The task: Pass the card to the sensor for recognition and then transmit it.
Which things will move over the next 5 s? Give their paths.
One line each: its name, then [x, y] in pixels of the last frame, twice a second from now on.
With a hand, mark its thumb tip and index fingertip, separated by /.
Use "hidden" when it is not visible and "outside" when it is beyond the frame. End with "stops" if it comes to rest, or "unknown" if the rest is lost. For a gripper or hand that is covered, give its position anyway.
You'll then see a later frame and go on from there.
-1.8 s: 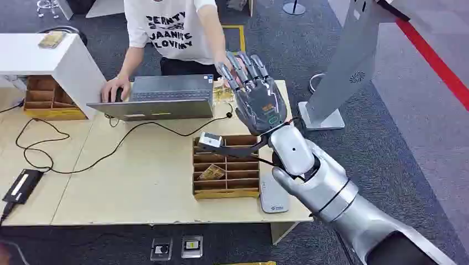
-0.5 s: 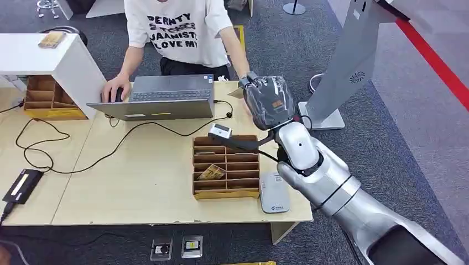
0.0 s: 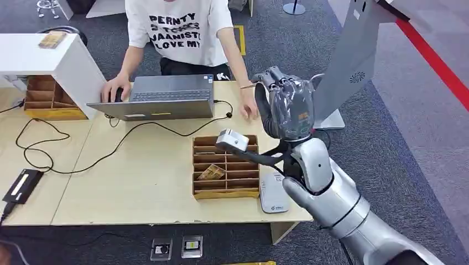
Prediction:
gold card: [251, 85] [304, 109] [308, 141] [285, 164] [265, 182] [261, 183] [267, 181] [274, 179] stops
robot hand: [259, 86]/[254, 78] [314, 113]/[309, 105] [317, 144]/[311, 137] [291, 167]/[287, 160] [269, 186]/[266, 178] [266, 185]/[262, 177] [271, 183]/[267, 174] [276, 181]/[273, 172] [276, 182]/[271, 173] [275, 182]/[269, 174] [274, 183]/[267, 175]

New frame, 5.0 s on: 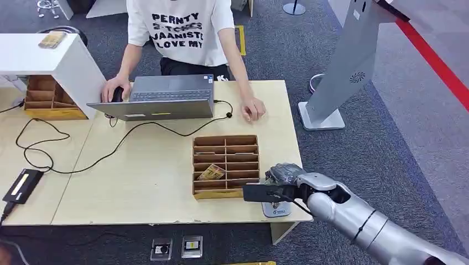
gold card: [273, 181] [270, 176] [271, 166] [274, 155] [279, 139] [281, 114] [273, 82] [274, 57] [270, 54] [256, 58] [246, 70]
robot hand: [274, 183]/[267, 175] [271, 179]/[266, 169] [274, 169]/[269, 159] [278, 157]/[274, 146] [285, 140]/[280, 129] [288, 115]/[283, 106] [282, 81]/[276, 72] [283, 56]/[280, 46] [278, 54]/[277, 42] [265, 66]/[264, 46] [245, 88]/[255, 50]
human hand on the right: [243, 114]/[248, 120] [243, 114]/[248, 120] [243, 114]/[249, 120] [243, 114]/[249, 121] [242, 114]/[248, 120] [239, 98]/[243, 110] [234, 75]/[245, 87] [255, 56]/[262, 70] [264, 47]/[265, 64] [250, 56]/[256, 67] [241, 68]/[250, 74]

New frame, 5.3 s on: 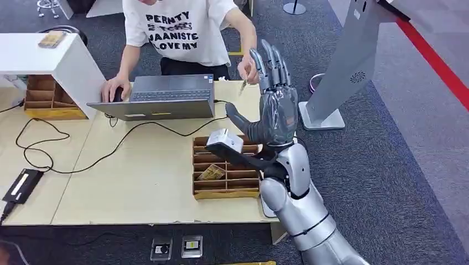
gold card: [244, 83] [246, 91] [247, 98] [247, 96] [246, 99] [245, 99] [244, 100] [244, 101] [243, 100] [243, 98] [243, 96]
robot hand: [229, 107]/[253, 51] [242, 125]/[260, 81] [255, 142]/[268, 112] [248, 166]/[257, 134] [235, 189]/[247, 143] [224, 199]/[223, 161] [214, 206]/[206, 171] [206, 211]/[192, 179] [207, 212]/[191, 184] [214, 207]/[201, 182] [239, 194]/[230, 171]
human hand on the right: [244, 76]/[249, 82] [244, 87]/[249, 92] [243, 98]/[250, 102] [244, 98]/[250, 101] [242, 96]/[248, 100] [240, 95]/[248, 100] [240, 95]/[248, 99] [240, 97]/[247, 101] [239, 102]/[245, 109] [239, 98]/[245, 103] [239, 94]/[244, 97]

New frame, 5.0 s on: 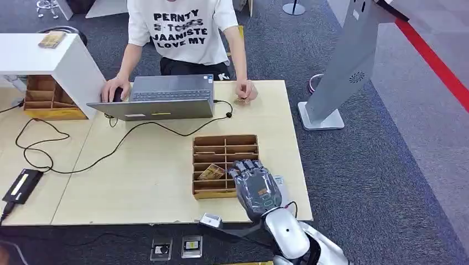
gold card: [243, 96] [233, 98] [231, 95] [237, 93] [254, 92] [249, 89] [250, 89] [251, 89] [251, 89] [251, 92] [252, 97]
gold card: hidden [240, 180] [240, 180] [240, 180] [240, 180] [240, 180] [242, 179] [243, 177] [243, 175] [249, 167] [266, 152]
robot hand: [239, 194]/[230, 171] [254, 191]/[248, 169] [254, 191]/[247, 169] [246, 189]/[240, 167] [238, 187]/[234, 163] [242, 185]/[236, 163] [246, 182]/[242, 168] [248, 178]/[244, 169] [249, 176]/[245, 167] [256, 167]/[252, 159] [272, 150]/[267, 142]
human hand on the right: [239, 94]/[244, 97] [232, 94]/[238, 103] [230, 90]/[235, 100] [236, 90]/[243, 96] [250, 93]/[254, 98] [247, 86]/[251, 95] [246, 86]/[249, 95] [246, 87]/[248, 95] [247, 87]/[248, 95] [247, 88]/[250, 93] [247, 89]/[257, 87]

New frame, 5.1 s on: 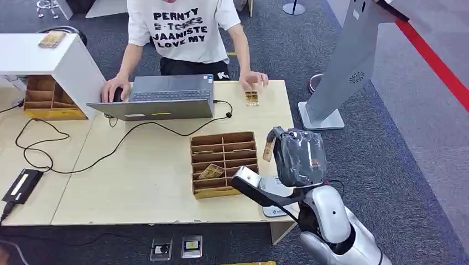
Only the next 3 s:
gold card: [269, 149] [265, 143] [261, 112] [264, 85] [277, 78] [279, 92] [278, 93]
robot hand: [276, 146]/[270, 138] [272, 139]/[265, 131] [266, 108]/[259, 100] [269, 80]/[261, 72] [281, 74]/[275, 67] [291, 73]/[287, 55] [297, 69]/[292, 45]
human hand on the right: [247, 89]/[259, 86] [238, 95]/[246, 99] [227, 88]/[236, 92] [227, 73]/[249, 78] [246, 67]/[274, 75] [262, 76]/[280, 83] [266, 85]/[279, 89]

